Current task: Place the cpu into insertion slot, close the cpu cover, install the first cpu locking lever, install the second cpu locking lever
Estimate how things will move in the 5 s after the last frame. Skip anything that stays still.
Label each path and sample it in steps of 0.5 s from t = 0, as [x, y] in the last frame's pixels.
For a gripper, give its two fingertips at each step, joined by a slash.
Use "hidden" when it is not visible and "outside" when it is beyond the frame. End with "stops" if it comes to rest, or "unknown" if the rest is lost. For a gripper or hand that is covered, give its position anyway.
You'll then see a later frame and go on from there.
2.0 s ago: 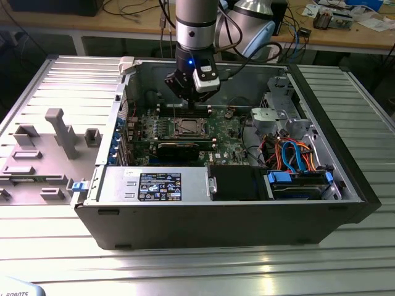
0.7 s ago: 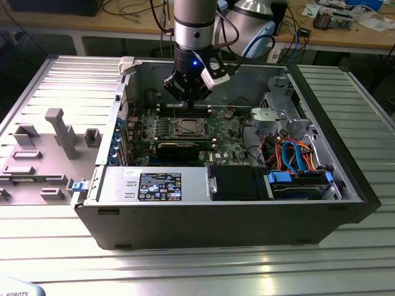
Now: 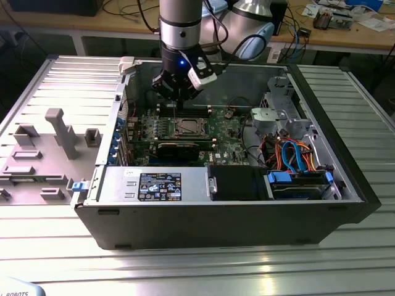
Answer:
metal cpu locking lever: [174, 110] [174, 110] [174, 110] [174, 110] [174, 110] [174, 110] [174, 110] [176, 110] [179, 111] [182, 111] [185, 112]
gripper: [180, 111]/[180, 111] [179, 111]/[178, 111] [175, 111]/[175, 111] [175, 111]/[175, 111] [175, 111]/[175, 111] [173, 111]/[173, 111] [168, 110]/[168, 110] [168, 107]/[168, 107] [169, 104]/[169, 104] [175, 103]/[174, 103] [181, 106]/[180, 106]

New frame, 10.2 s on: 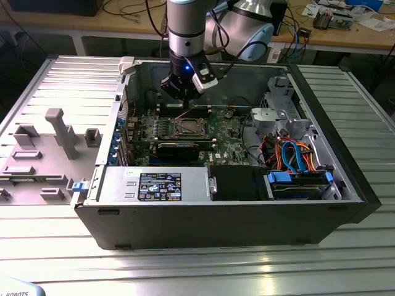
gripper: [186, 108]/[186, 108] [186, 109]/[186, 109] [188, 109]/[188, 109] [189, 111]/[189, 111] [192, 111]/[192, 111] [194, 112]/[193, 112] [195, 114]/[195, 114] stops

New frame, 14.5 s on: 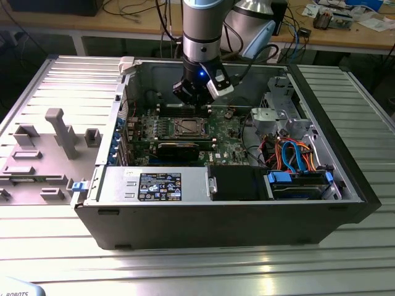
gripper: [197, 114]/[197, 114] [197, 114]/[197, 114] [197, 114]/[197, 114] [197, 115]/[197, 115] [198, 112]/[197, 112] [198, 113]/[198, 113] [198, 118]/[198, 118] [198, 118]/[198, 118] [198, 119]/[198, 119] [196, 122]/[196, 122] [191, 123]/[190, 123]

